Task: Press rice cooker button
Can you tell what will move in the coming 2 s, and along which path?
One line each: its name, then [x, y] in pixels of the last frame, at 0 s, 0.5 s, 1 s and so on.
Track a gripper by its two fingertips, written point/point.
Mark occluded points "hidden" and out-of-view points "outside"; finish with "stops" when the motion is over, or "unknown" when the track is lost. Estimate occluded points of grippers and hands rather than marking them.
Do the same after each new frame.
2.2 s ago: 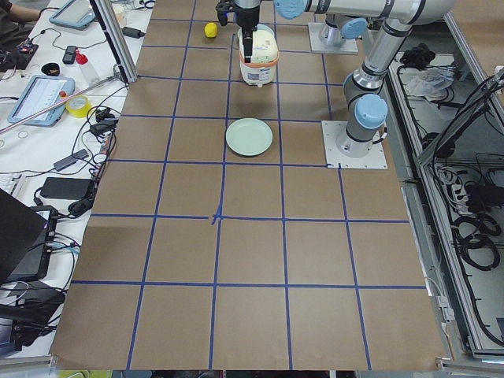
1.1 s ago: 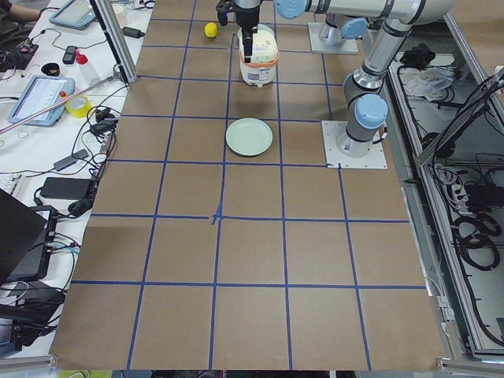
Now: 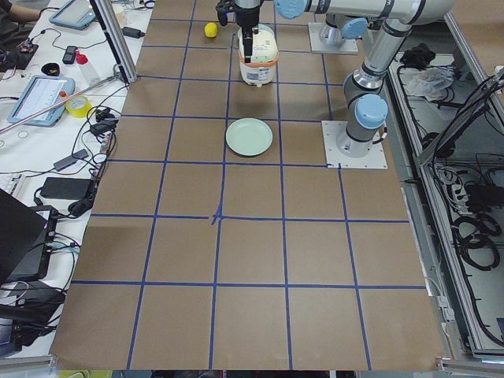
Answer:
white rice cooker lid: [259, 45] [261, 40] [262, 35] stops
right gripper: [257, 34]/[257, 32] [256, 24]/[256, 22] [255, 14]/[255, 13] outside outside

